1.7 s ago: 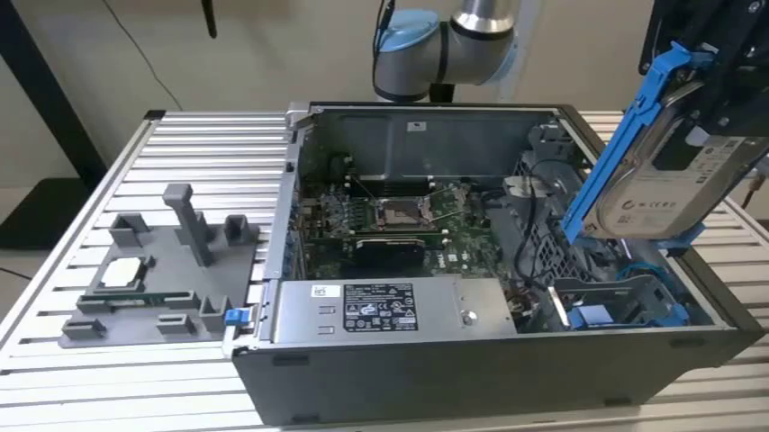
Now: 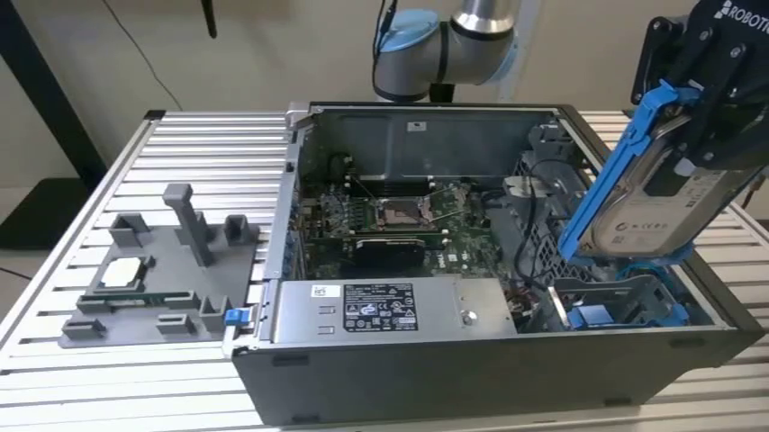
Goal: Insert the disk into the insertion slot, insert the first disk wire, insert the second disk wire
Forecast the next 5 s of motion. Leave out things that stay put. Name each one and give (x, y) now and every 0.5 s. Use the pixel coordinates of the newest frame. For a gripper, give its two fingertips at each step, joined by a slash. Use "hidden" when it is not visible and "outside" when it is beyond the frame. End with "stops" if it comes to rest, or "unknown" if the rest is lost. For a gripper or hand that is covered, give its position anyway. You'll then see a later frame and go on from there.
hard disk in blue caddy: (654, 188) (650, 197) (647, 206) (643, 215) (641, 225) (638, 232) (634, 239) (630, 245) (627, 250) (625, 254) (622, 258)
gripper: (646, 182)/(646, 182) (644, 192)/(644, 192) (641, 202)/(641, 202) (637, 210)/(637, 210) (639, 219)/(639, 219) (639, 227)/(639, 227) (638, 233)/(638, 233) (634, 237)/(634, 237) (631, 240)/(631, 240) (628, 245)/(628, 245) (624, 251)/(624, 251)

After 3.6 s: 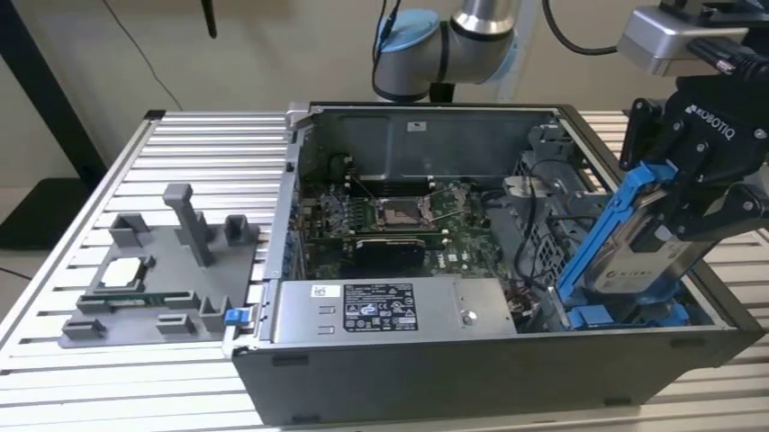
hard disk in blue caddy: (630, 246) (627, 250) (624, 255) (621, 259) (601, 302) (592, 319) stops
gripper: (634, 238)/(634, 238) (631, 241)/(631, 241) (627, 247)/(627, 247) (624, 251)/(624, 251) (611, 200)/(666, 274) (611, 195)/(664, 268) (605, 186)/(655, 257) (600, 183)/(646, 252) (595, 181)/(639, 249) (592, 180)/(633, 249) (603, 220)/(603, 220)

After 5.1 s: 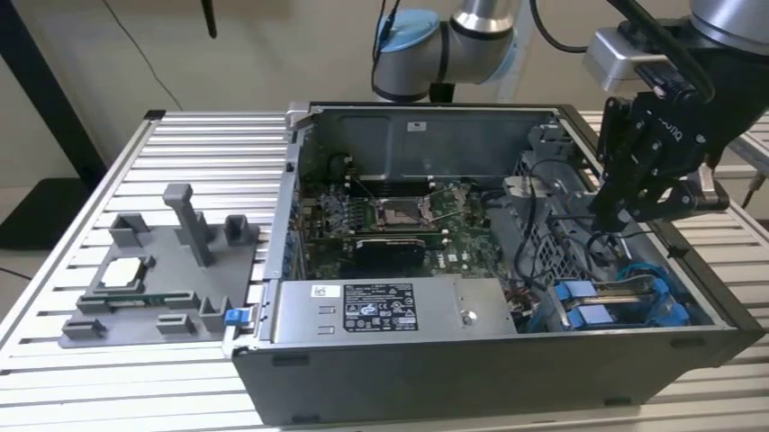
gripper: (603, 220)/(603, 220) (603, 220)/(603, 220) (603, 220)/(603, 220) (603, 221)/(603, 221) (606, 225)/(606, 225) (610, 230)/(610, 230) (615, 235)/(615, 235) (618, 239)/(618, 239) stops

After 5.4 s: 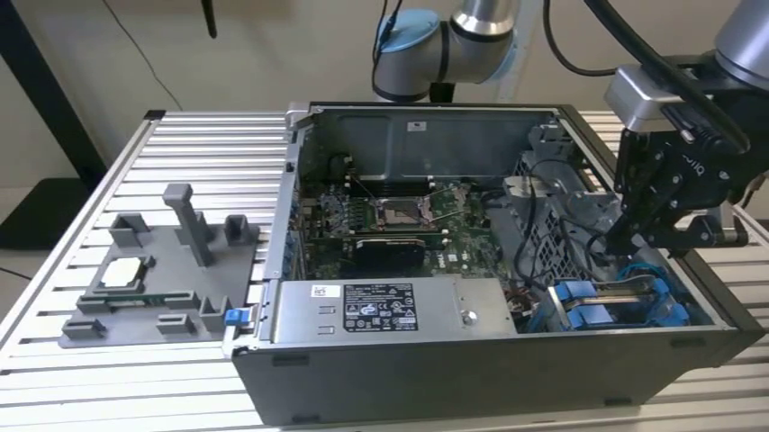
black disk wire: (582, 227) (583, 228) (585, 229) (587, 229) (590, 229) (592, 229) (592, 229) (595, 229) (598, 230) stops
gripper: (619, 246)/(619, 246) (619, 250)/(619, 250) (625, 254)/(625, 254) (631, 258)/(631, 258) (633, 258)/(633, 258) (633, 258)/(633, 258) (634, 260)/(634, 260) (637, 262)/(637, 262) (641, 264)/(641, 264) (642, 267)/(642, 267) (641, 272)/(641, 272)

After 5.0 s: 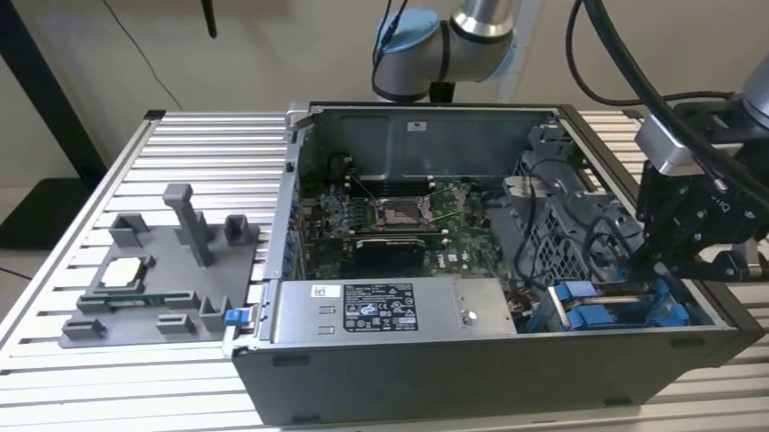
gripper: (641, 272)/(641, 272) (639, 276)/(639, 276) (637, 277)/(637, 277) (636, 278)/(636, 278) (636, 280)/(636, 280) (633, 283)/(633, 283) (628, 230)/(673, 305) (636, 217)/(684, 292) (639, 211)/(689, 286) (651, 209)/(702, 285) (662, 208)/(714, 283)

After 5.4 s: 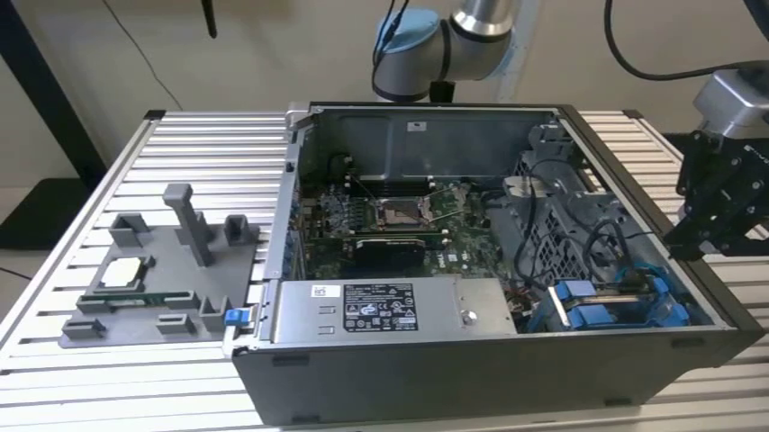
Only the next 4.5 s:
gripper: (666, 207)/(718, 282) (662, 203)/(711, 278) (673, 244)/(673, 244) (673, 244)/(673, 244) (670, 242)/(670, 242) (662, 236)/(662, 236) (646, 234)/(646, 234) (629, 233)/(629, 233) (609, 234)/(609, 234) (605, 235)/(605, 235)

